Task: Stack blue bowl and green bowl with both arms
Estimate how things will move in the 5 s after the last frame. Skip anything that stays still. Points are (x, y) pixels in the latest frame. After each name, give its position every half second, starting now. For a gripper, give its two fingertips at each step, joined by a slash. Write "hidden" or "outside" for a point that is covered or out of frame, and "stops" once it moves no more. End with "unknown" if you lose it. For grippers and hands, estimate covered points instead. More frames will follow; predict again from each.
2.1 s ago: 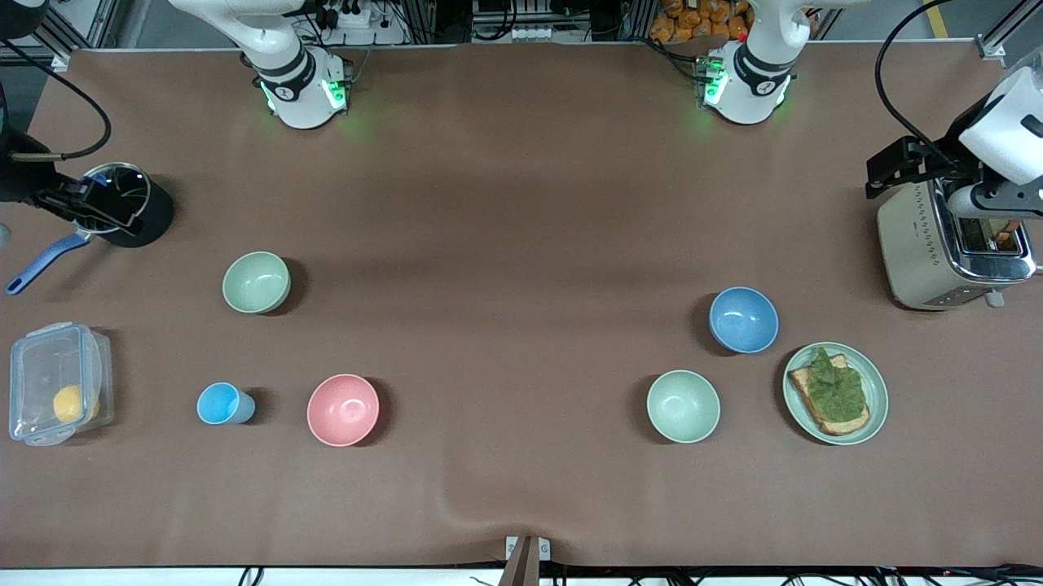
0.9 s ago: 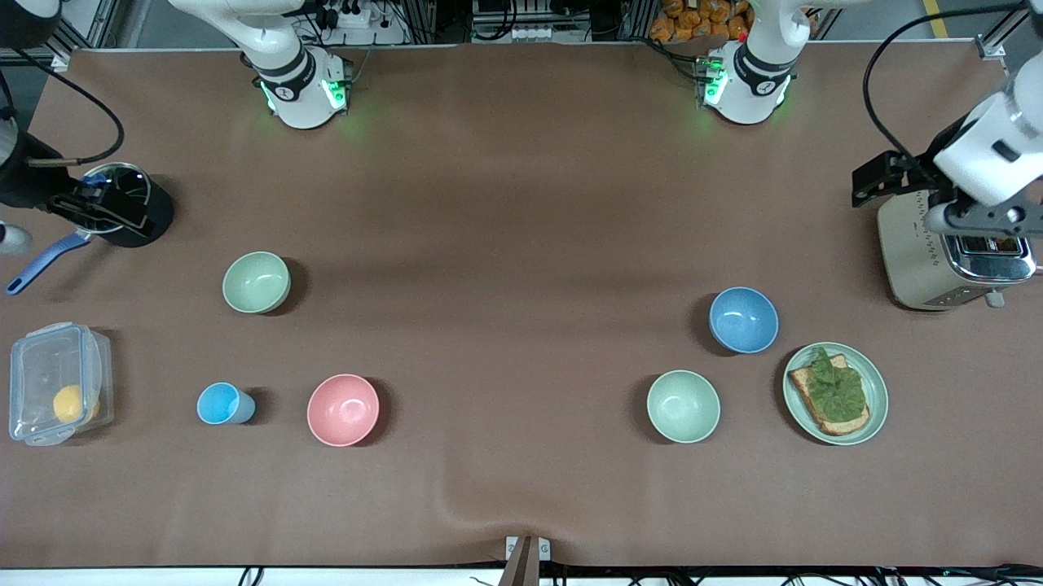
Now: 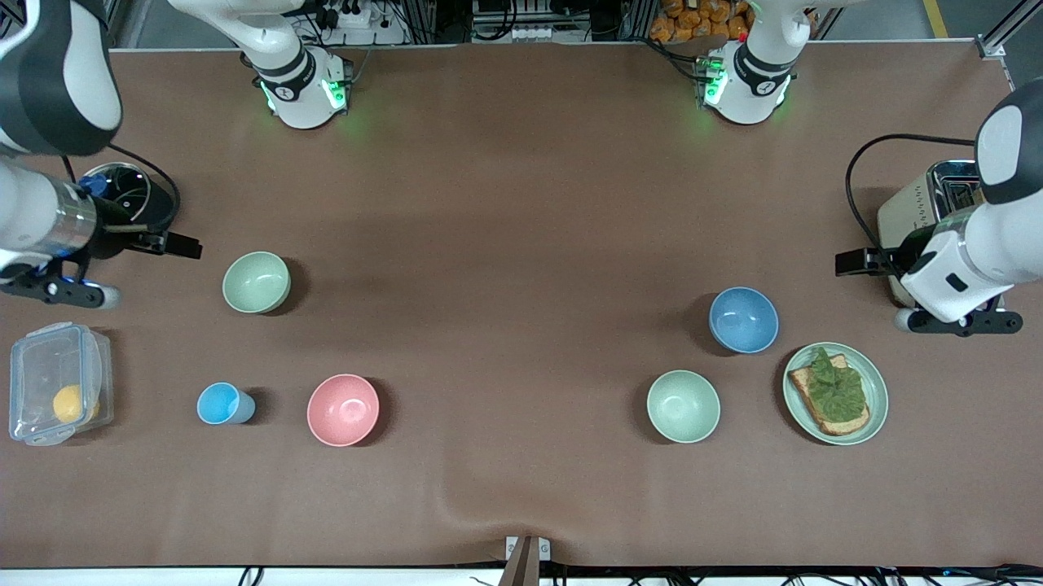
green bowl: (256, 282) (256, 282) (256, 282) (256, 282) (256, 282) (256, 283) (258, 289) (305, 276) (352, 263) (405, 254) (469, 253)
blue bowl: (743, 319) (743, 319) (743, 319) (743, 319) (743, 319) (743, 319) (743, 320) (751, 331) (758, 343) (750, 349) (709, 341)
robot's left gripper: (839, 270)/(899, 270) (830, 310)/(885, 307) (799, 322)/(848, 316) (780, 323)/(825, 318) (764, 326)/(806, 319) (752, 323)/(793, 316) (754, 321)/(771, 318) (763, 323)/(766, 322) (785, 340)/(788, 339) (771, 337)/(773, 335) (732, 327)/(734, 326)
robot's right gripper: (141, 242)/(197, 252) (151, 249)/(202, 255) (181, 261)/(228, 263) (191, 263)/(236, 266) (201, 286)/(241, 289) (208, 295)/(241, 296) (230, 292)/(232, 292) (250, 286)/(252, 286) (298, 275)/(300, 276) (384, 237)/(386, 238) (447, 243)/(449, 244)

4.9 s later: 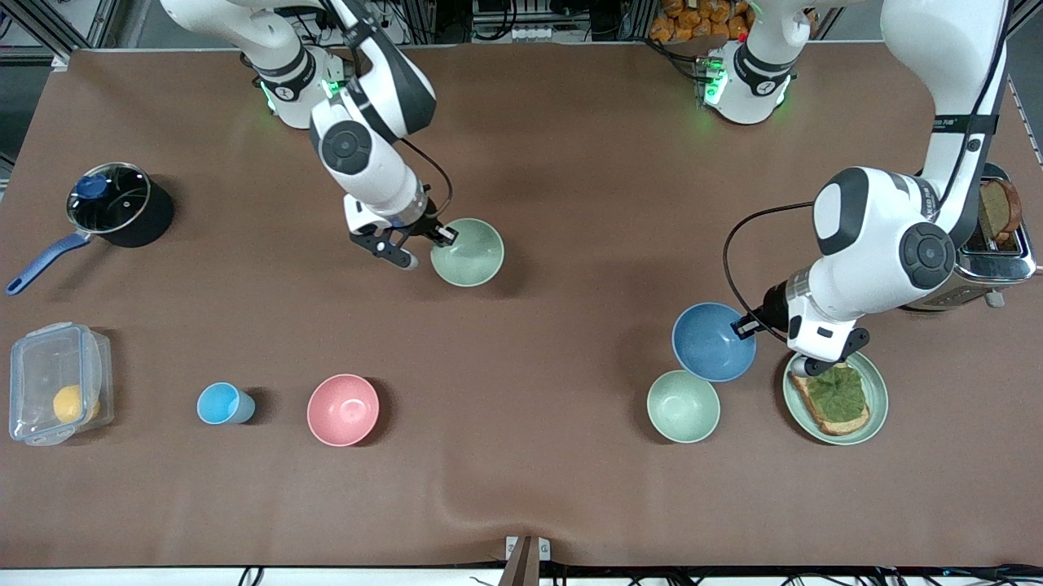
green bowl: (468, 252) (478, 254) (488, 257) (498, 259) stops
blue bowl: (714, 342) (680, 333) (645, 325) (611, 316) (583, 294) (554, 272) (526, 250) (512, 250) (503, 252) stops
robot's left gripper: (735, 328)/(737, 327) (700, 313)/(702, 312) (671, 313)/(673, 311) (634, 305)/(636, 304) (600, 281)/(602, 280) (565, 253)/(567, 252) (549, 238)/(551, 237) (536, 240)/(538, 239) (529, 241)/(531, 240) (523, 244)/(526, 242) (508, 250)/(532, 239)
robot's right gripper: (441, 242)/(443, 243) (471, 247)/(473, 248) (475, 247)/(480, 250) (465, 238)/(490, 259) (427, 226)/(456, 259) (407, 256)/(429, 292) (436, 267)/(453, 304) (446, 269)/(461, 306) stops

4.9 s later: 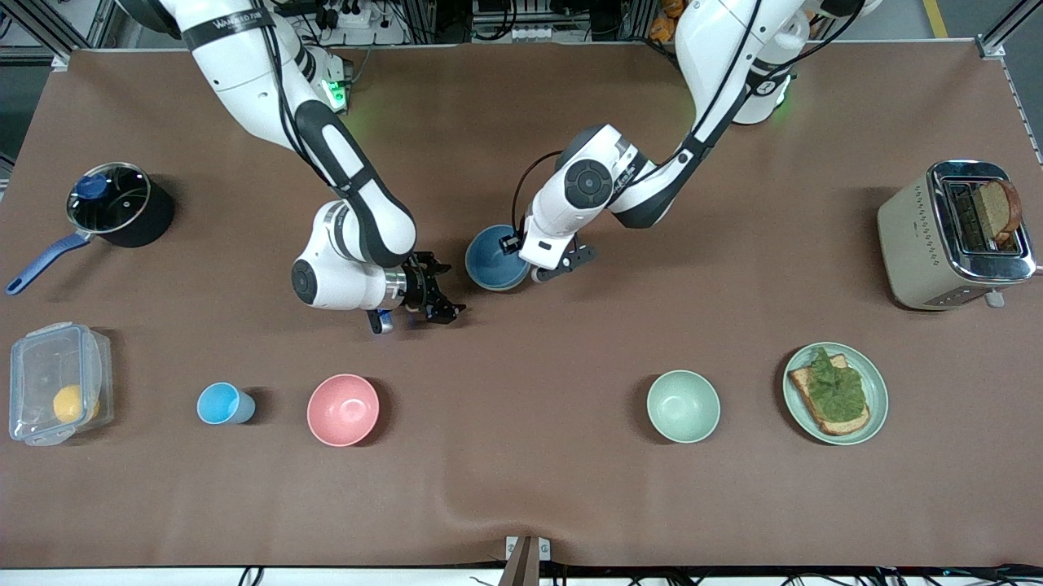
robot's left gripper: (510, 249)/(530, 240) (510, 251)/(549, 234) (564, 276)/(605, 255) (664, 316)/(706, 287) (760, 302)/(810, 275) (809, 206)/(871, 185) (836, 202)/(901, 192) (869, 206)/(939, 209) (883, 197)/(955, 201) (900, 193)/(971, 199) (901, 198)/(971, 201)
robot's right gripper: (449, 270)/(462, 306) (434, 263)/(450, 300) (346, 245)/(371, 283) (232, 216)/(268, 256) (182, 179)/(222, 222) (151, 173)/(194, 210) (132, 192)/(182, 215) (80, 180)/(134, 199) (24, 182)/(91, 178) (24, 174)/(97, 163) (25, 174)/(98, 163)

